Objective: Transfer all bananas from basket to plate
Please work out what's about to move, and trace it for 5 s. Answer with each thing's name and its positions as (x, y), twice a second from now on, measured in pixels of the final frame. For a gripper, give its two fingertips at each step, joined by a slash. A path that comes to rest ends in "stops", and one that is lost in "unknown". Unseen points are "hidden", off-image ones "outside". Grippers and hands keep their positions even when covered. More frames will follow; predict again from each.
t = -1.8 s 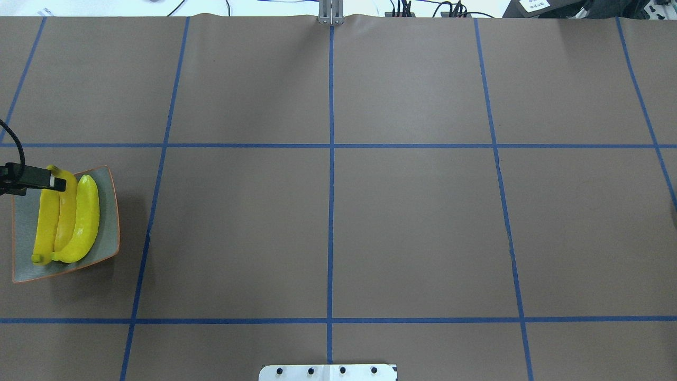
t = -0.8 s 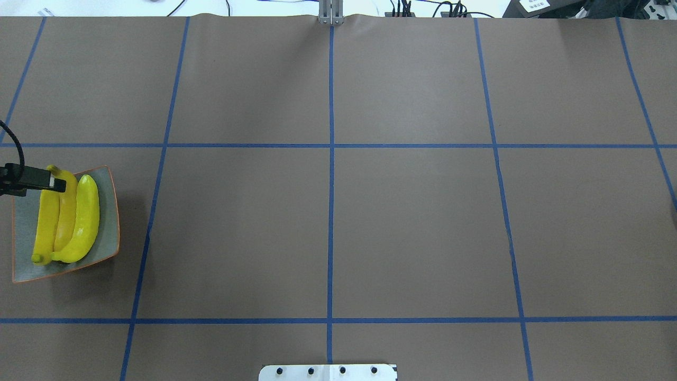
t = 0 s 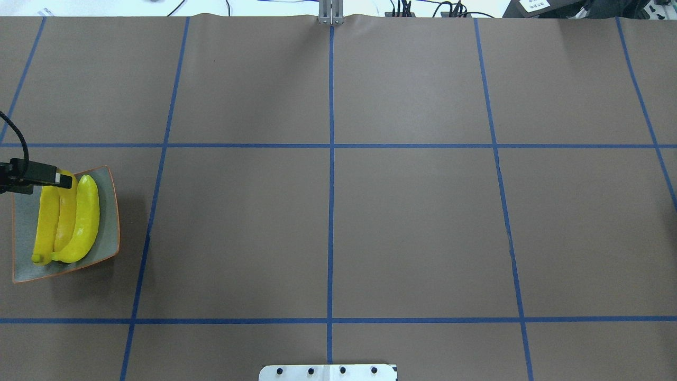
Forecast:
yellow banana: hidden hidden hidden (591, 105) (474, 107) (407, 117) (368, 124) (343, 129) (335, 136) (330, 137) (326, 133)
robot's left gripper: (37, 189)/(72, 184) (52, 181)/(87, 173) (122, 153)/(154, 138) (198, 141)/(231, 119) (254, 140)/(288, 116) (288, 132)/(320, 104) (296, 132)/(327, 103) (301, 123)/(330, 92) (306, 118)/(332, 89) (312, 125)/(339, 98) (319, 133)/(346, 108)
robot's right gripper: outside outside outside (592, 125)/(608, 129) (471, 132)/(489, 139) (406, 141)/(425, 149) (354, 153)/(372, 163) (336, 156)/(353, 169) (328, 165)/(345, 179) (320, 165)/(338, 179) (318, 160)/(335, 174)

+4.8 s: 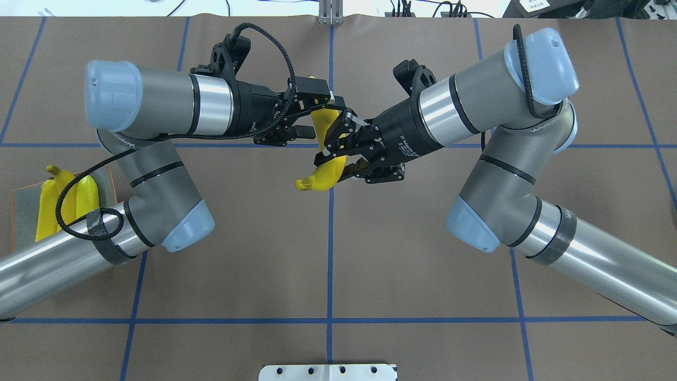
yellow banana: (327, 134) (326, 132) (326, 131) (326, 131) (325, 130) (311, 135) (179, 140) (82, 174) (31, 189) (1, 198) (2, 208)
robot's left gripper: (316, 130)/(343, 103) (323, 136)/(348, 113) (330, 138)/(349, 121) (334, 136)/(346, 125) (333, 137)/(346, 125) (305, 144)/(317, 133) (193, 144)/(203, 134) (100, 176)/(111, 168) (47, 192)/(60, 186) (14, 202)/(29, 199) (10, 217)/(27, 215)
robot's right gripper: (318, 162)/(335, 176) (318, 158)/(335, 173) (318, 157)/(335, 171) (318, 157)/(335, 171) (314, 149)/(344, 175) (338, 146)/(372, 177) (403, 131)/(433, 159) (444, 129)/(473, 151) (456, 127)/(485, 147) (535, 143)/(565, 152) (599, 149)/(629, 153)

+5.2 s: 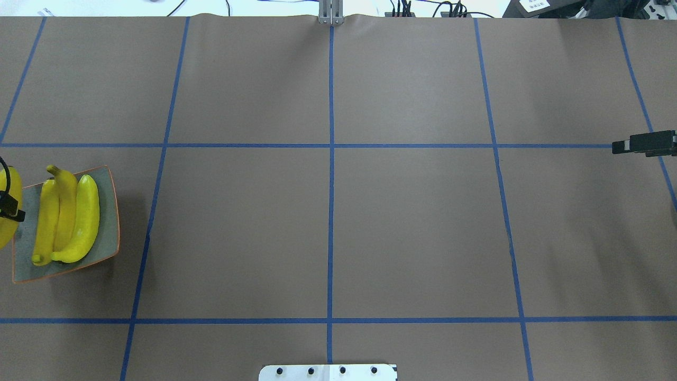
yellow banana: (2, 213) (5, 217) (11, 220) (24, 220) (30, 220) stops
robot's left gripper: (9, 220)/(27, 218) (12, 226)/(30, 223) (16, 227)/(35, 225) (20, 226)/(40, 225) (11, 225)/(50, 222) (14, 217)/(57, 215) outside/(27, 194) outside outside outside outside
robot's right gripper: (614, 149)/(645, 152) (638, 148)/(672, 146) (642, 148)/(675, 146) (644, 147)/outside (645, 147)/outside (648, 148)/outside outside outside outside outside outside

